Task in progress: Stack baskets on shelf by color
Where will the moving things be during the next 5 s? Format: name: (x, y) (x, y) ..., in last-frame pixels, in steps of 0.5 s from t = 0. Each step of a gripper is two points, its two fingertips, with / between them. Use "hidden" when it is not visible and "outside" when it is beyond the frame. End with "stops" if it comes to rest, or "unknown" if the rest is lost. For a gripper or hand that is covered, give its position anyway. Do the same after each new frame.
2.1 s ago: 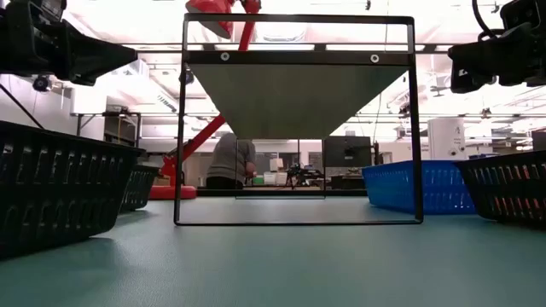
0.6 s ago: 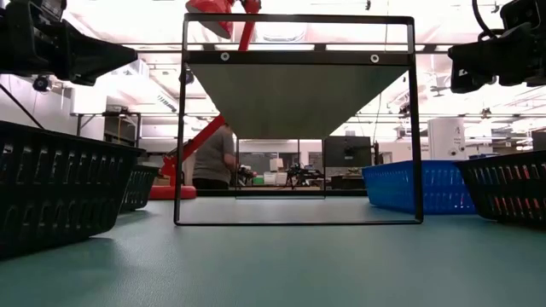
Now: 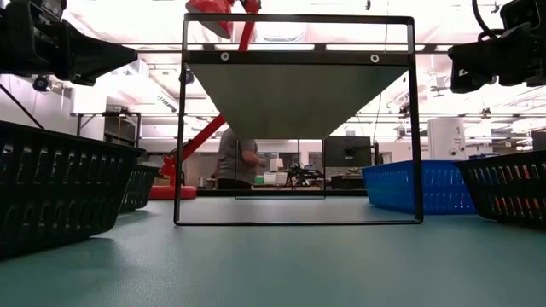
robot's left gripper: (134, 63)/(132, 62) (134, 63)/(132, 62) (134, 63)/(132, 62) (134, 63)/(132, 62) (131, 34)/(129, 29) outside outside (169, 6)/outside (115, 89)/(119, 85) (54, 121)/(61, 120) (88, 133)/(101, 133)
robot's right gripper: (426, 69)/(426, 69) (426, 69)/(426, 69) (426, 69)/(426, 69) (426, 69)/(426, 69) (426, 69)/(426, 69) (424, 14)/(424, 14) (418, 16)/(418, 16) outside stops

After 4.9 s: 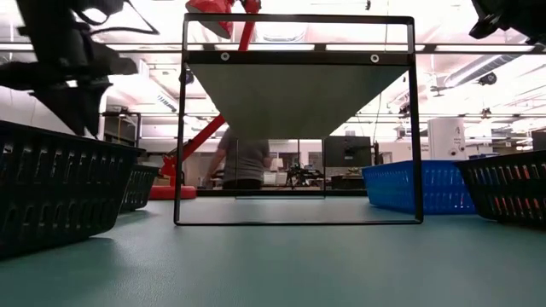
orange plastic basket: hidden hidden hidden hidden hidden hidden hidden hidden (12, 120) (60, 40) (205, 2)
black plastic basket: (114, 188) (114, 188) (114, 188) (114, 188) (114, 188) (114, 188) (114, 188) (122, 188) stops
robot's left gripper: (82, 131)/(93, 130) (84, 147)/(99, 149) (80, 148)/(95, 150) (63, 148)/(79, 148) outside/(10, 100) outside outside outside outside outside outside

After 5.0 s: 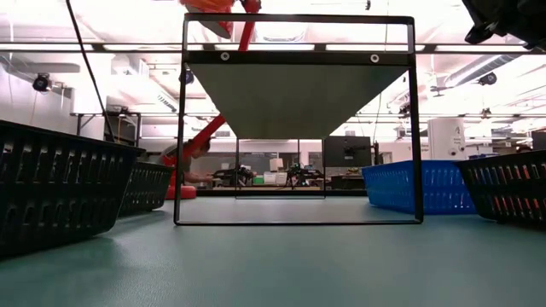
orange plastic basket: (205, 2) (278, 17) (292, 38) (284, 57) (282, 65) (282, 65) hidden hidden hidden hidden hidden
robot's left gripper: outside (245, 11)/(245, 11) (252, 44)/(252, 44) (251, 49)/(253, 45) (265, 9)/(267, 4) (269, 51)/(269, 51) (266, 53)/(267, 53) (257, 55)/(257, 55) (235, 34)/(235, 34) (221, 18)/(221, 18) (220, 19)/(220, 19)
robot's right gripper: (418, 1)/(418, 1) (417, 4)/(416, 4) (416, 6)/(416, 6) (416, 6)/(416, 6) (416, 6)/(416, 6) (415, 7)/(415, 7) (415, 7)/(415, 7) (412, 9)/(412, 9) (396, 5)/(396, 5) (353, 9)/(353, 9) outside

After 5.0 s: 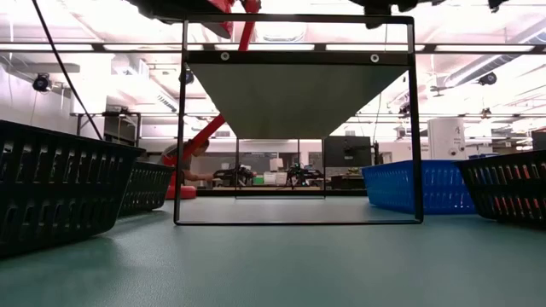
robot's left gripper: (220, 19)/(220, 19) (218, 23)/(218, 23) (218, 24)/(218, 24) (218, 24)/(218, 24) (220, 19)/(220, 19) (221, 18)/(221, 17) (235, 66)/(235, 66) (234, 81)/(234, 81) (232, 87)/(232, 87) (234, 79)/(234, 79) (163, 84)/(163, 84)
robot's right gripper: outside (293, 43)/(293, 43) (305, 64)/(305, 64) (306, 79)/(306, 79) (305, 73)/(305, 73) (313, 50)/(313, 50) (317, 62)/(317, 62) (305, 81)/(305, 81) (306, 86)/(306, 86) (312, 92)/(312, 92) (322, 84)/(322, 84)

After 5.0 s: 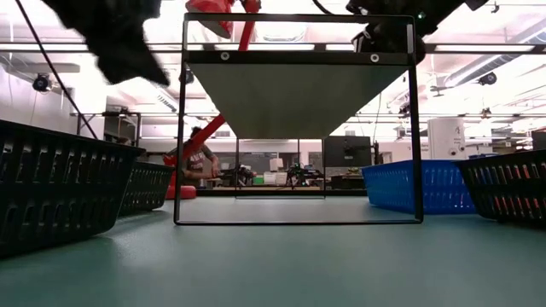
blue plastic basket: hidden hidden hidden hidden hidden hidden hidden hidden (89, 132) (107, 82) (124, 32)
robot's left gripper: (163, 84)/(163, 84) (59, 136)/(59, 136) (71, 138)/(71, 138) (66, 139)/(72, 136) (65, 147)/(77, 145) (58, 167)/(70, 167) (53, 181)/(58, 183) (55, 169)/(55, 169) (78, 121)/(78, 121) (77, 50)/(77, 50) outside
robot's right gripper: (322, 84)/(322, 84) (322, 80)/(322, 80) (323, 81)/(323, 81) (324, 83)/(324, 83) (324, 84)/(324, 84) (324, 84)/(324, 84) (324, 84)/(324, 84) (323, 85)/(323, 85) (321, 57)/(321, 57) (340, 30)/(340, 30) (348, 32)/(348, 32)

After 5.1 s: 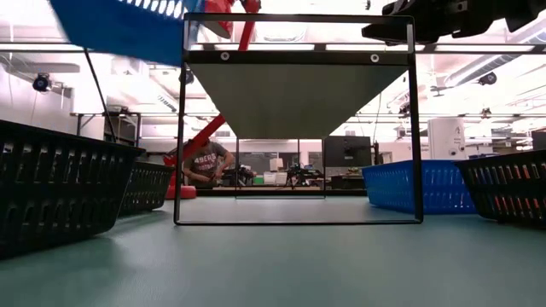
blue plastic basket: (128, 22) (169, 12) (223, 6) (271, 22) (283, 58) (285, 66) stops
robot's left gripper: outside outside outside (244, 20)/(244, 20) (255, 67)/(255, 67) (258, 65)/(258, 65) (258, 67)/(258, 66) (250, 52)/(250, 45) (216, 30)/(214, 25) (204, 38)/(204, 36) (186, 45)/(185, 46)
robot's right gripper: (348, 32)/(348, 32) (350, 37)/(350, 37) (350, 37)/(350, 37) (356, 42)/(356, 42) (368, 41)/(368, 41) (368, 42)/(368, 42) (369, 45)/(369, 45) (369, 45)/(369, 45) (350, 47)/(350, 47) (307, 48)/(307, 48) (274, 84)/(274, 84)

